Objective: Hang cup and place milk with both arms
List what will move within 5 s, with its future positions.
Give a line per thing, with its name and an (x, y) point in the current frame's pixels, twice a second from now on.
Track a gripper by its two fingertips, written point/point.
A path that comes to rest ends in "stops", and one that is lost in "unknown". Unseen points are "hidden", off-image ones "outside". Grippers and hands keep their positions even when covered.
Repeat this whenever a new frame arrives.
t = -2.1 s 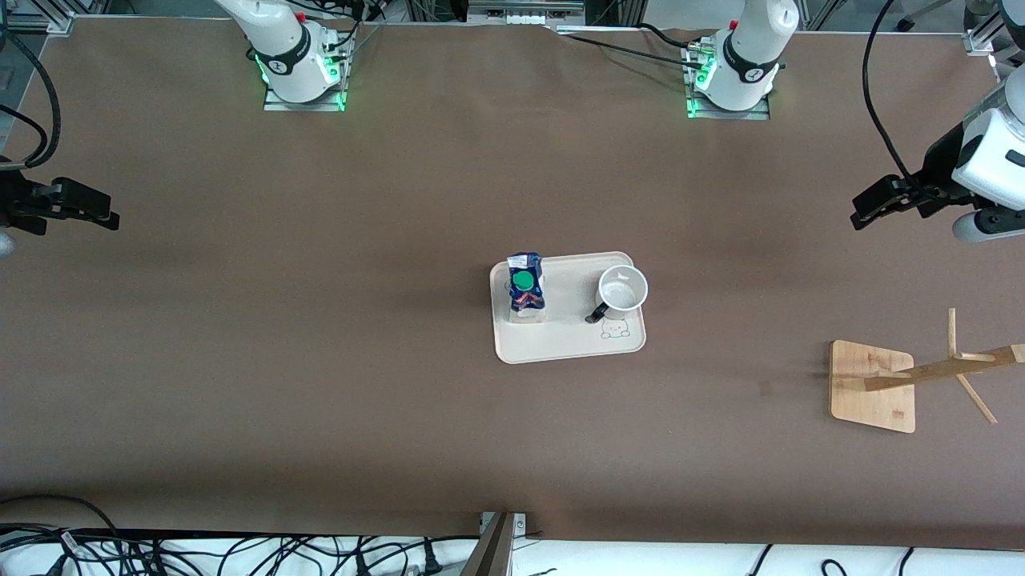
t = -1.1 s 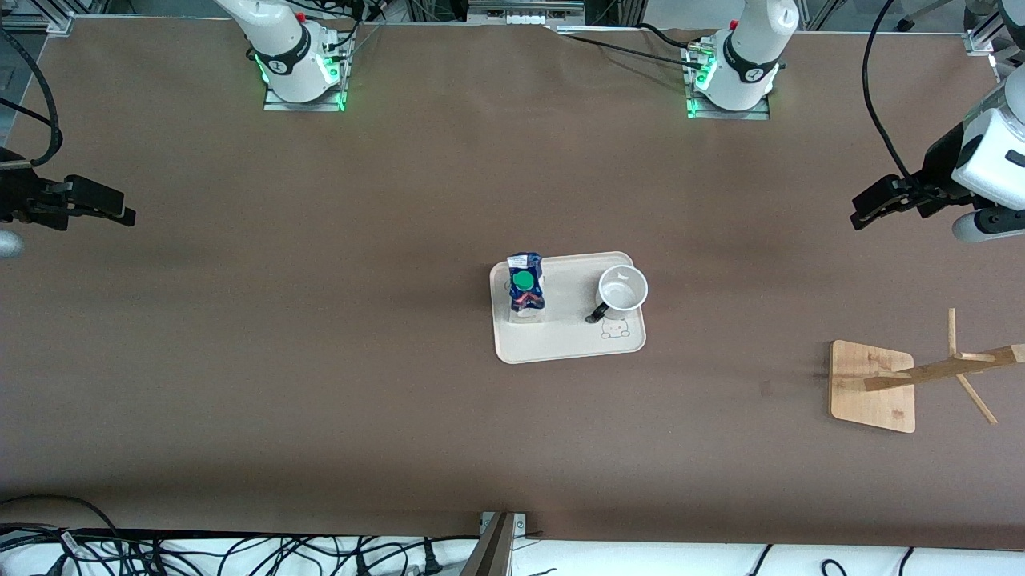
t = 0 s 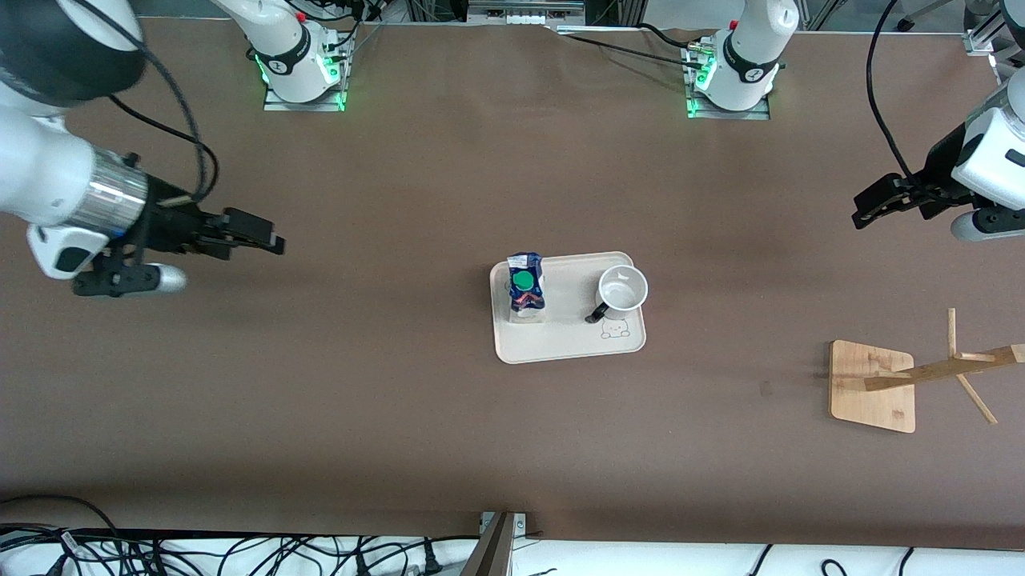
robot's right gripper: (228, 253)/(278, 248) (328, 260)/(376, 270) (392, 258)/(439, 272) (466, 252)/(518, 256) (486, 267)/(536, 268) (494, 274)/(543, 274) (500, 274)/(549, 272) (497, 281)/(545, 277) stops

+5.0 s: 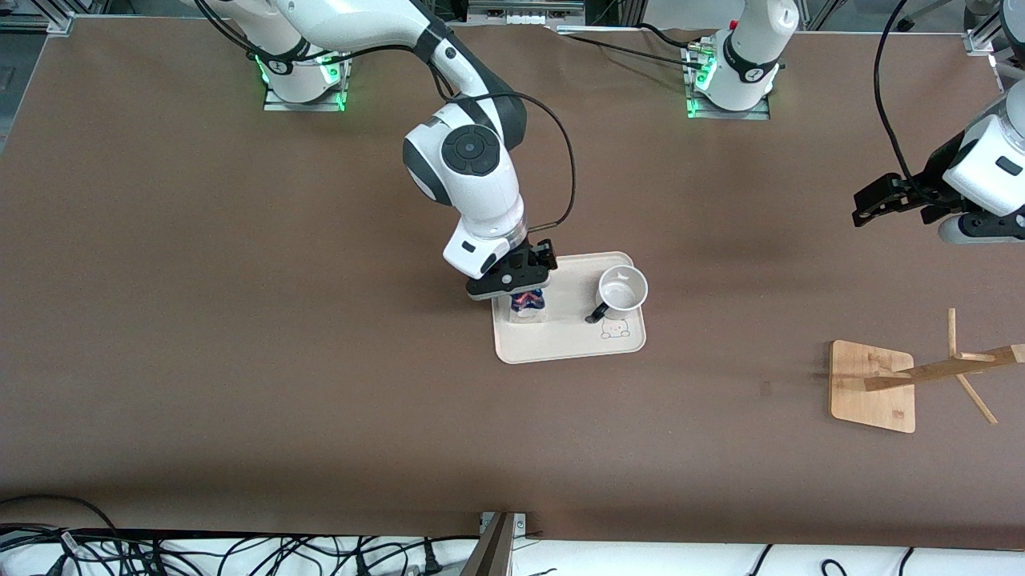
blue and white milk carton: (525, 283) (522, 285) (518, 287) (472, 287) (396, 282) (290, 266) (248, 270) (226, 279) (229, 314) (256, 327) (261, 321)
white smiley mug: (620, 291) (620, 291) (620, 291) (620, 291) (620, 291) (620, 291) (620, 291) (620, 291) (620, 290) (711, 319) (830, 316)
robot's left gripper: (858, 220)/(921, 218) (851, 221)/(914, 219) (814, 243)/(875, 245) (718, 262)/(770, 271) (655, 262)/(701, 279) (594, 244)/(633, 266) (587, 251)/(622, 276) (593, 258)/(616, 275) (602, 272)/(604, 273) (684, 299)/(688, 300) (809, 292)/(813, 293)
robot's right gripper: (494, 288)/(540, 280) (506, 290)/(526, 286) (511, 289)/(525, 286) (479, 274)/(494, 272) (409, 284)/(426, 284) (280, 273)/(297, 273) (179, 281)/(197, 276) (198, 289)/(213, 285) (205, 324)/(219, 320) (235, 338)/(249, 334) (240, 328)/(252, 324)

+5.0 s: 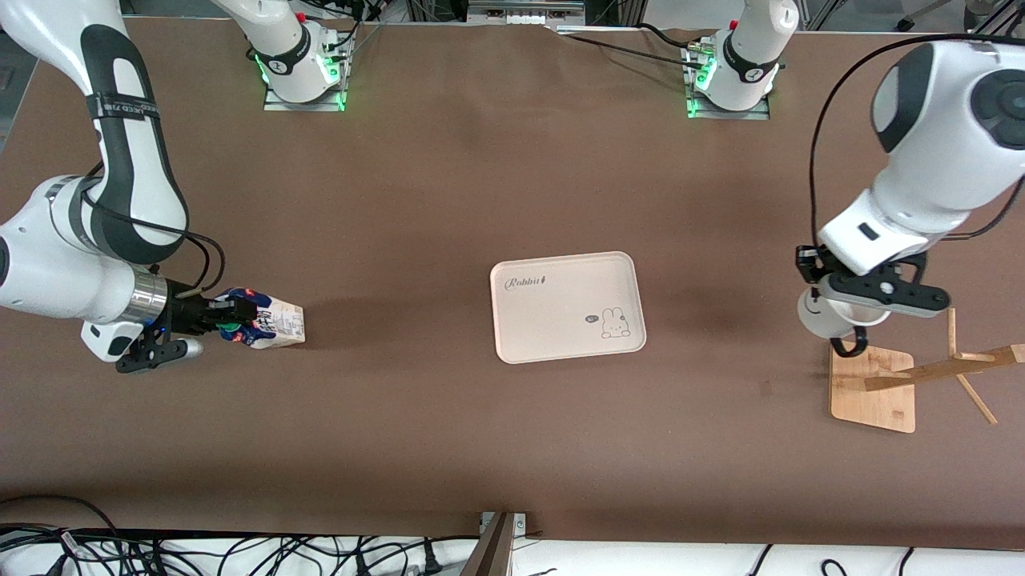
blue and white milk carton: (261, 320) (259, 310) (258, 301) (256, 291) stops
white smiley mug: (839, 315) (876, 322) (913, 328) (950, 335) (946, 341) (942, 346) (940, 369) (939, 366) stops
robot's left gripper: (816, 292)/(820, 293) (873, 300)/(877, 301) (910, 308)/(915, 309) (926, 310)/(930, 311) (945, 315)/(953, 318) (923, 311)/(974, 328) (831, 283)/(890, 298) (820, 224)/(879, 234) (848, 214)/(908, 221) (850, 214)/(910, 220) (878, 216)/(939, 219)
robot's right gripper: (239, 326)/(252, 322) (236, 310)/(249, 306) (224, 302)/(238, 298) (207, 304)/(244, 294) (185, 294)/(225, 282) (127, 268)/(177, 255) (77, 255)/(139, 246) (69, 244)/(142, 247) (75, 239)/(143, 243) (52, 237)/(117, 242) (75, 228)/(145, 229)

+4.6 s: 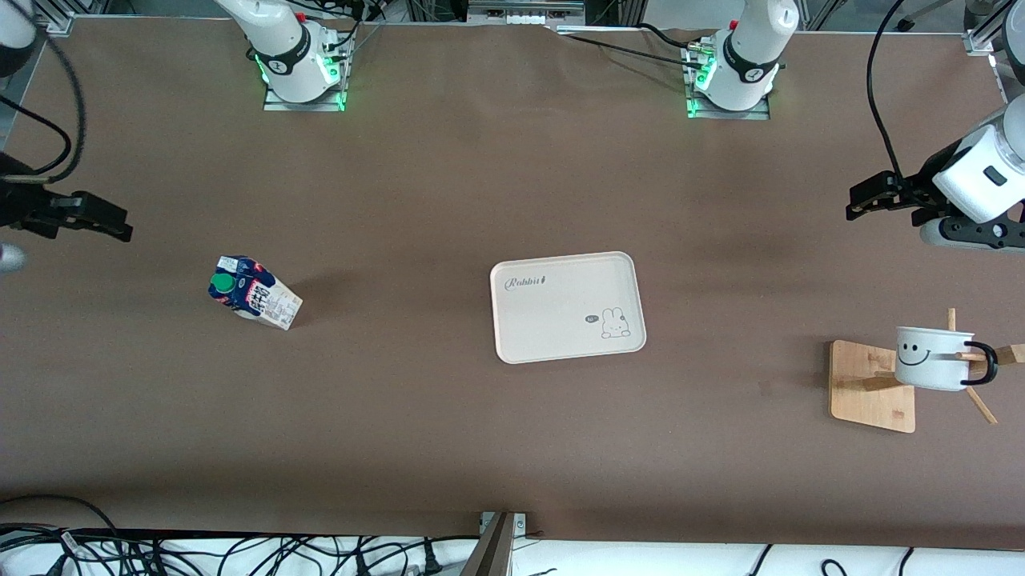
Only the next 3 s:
robot's left gripper: (851, 214)/(911, 220) (880, 217)/(941, 220) (872, 221)/(934, 225) (863, 228)/(925, 232) stops
robot's right gripper: (59, 232)/(127, 235) (77, 230)/(146, 231) (86, 234)/(154, 234) (63, 232)/(131, 236) (71, 233)/(140, 235) (74, 223)/(142, 226) (69, 216)/(137, 218)

